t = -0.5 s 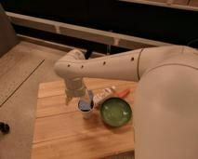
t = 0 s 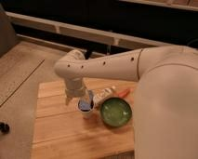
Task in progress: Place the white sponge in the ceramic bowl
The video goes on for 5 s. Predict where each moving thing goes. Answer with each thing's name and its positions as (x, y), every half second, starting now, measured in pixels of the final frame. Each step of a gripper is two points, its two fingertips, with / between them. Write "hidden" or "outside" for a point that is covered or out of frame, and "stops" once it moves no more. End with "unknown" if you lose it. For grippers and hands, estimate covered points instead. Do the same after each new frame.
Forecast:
robot's right gripper: (69, 105)/(88, 103) (69, 105)/(88, 103) (69, 105)/(88, 103) (69, 105)/(88, 103) (66, 99)/(85, 94) (70, 93)/(88, 88) (74, 93)/(91, 91) (78, 94)/(96, 93) (78, 96)/(95, 94) (78, 97)/(89, 95) (82, 93)/(83, 93)

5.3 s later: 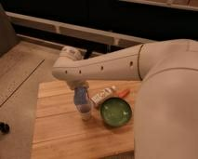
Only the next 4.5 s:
blue-grey sponge: (81, 95) (92, 93) (92, 93) (109, 94) (108, 94) (109, 97) (113, 106) (116, 110) stops
robot's right gripper: (80, 88)/(81, 87) (91, 85)/(92, 84) (91, 85)/(93, 85) (110, 85)/(112, 86) (110, 86)/(111, 86) (110, 86)/(111, 86) (117, 101)/(118, 101) (117, 101)/(122, 102) (113, 101)/(126, 104) (110, 99)/(129, 105)

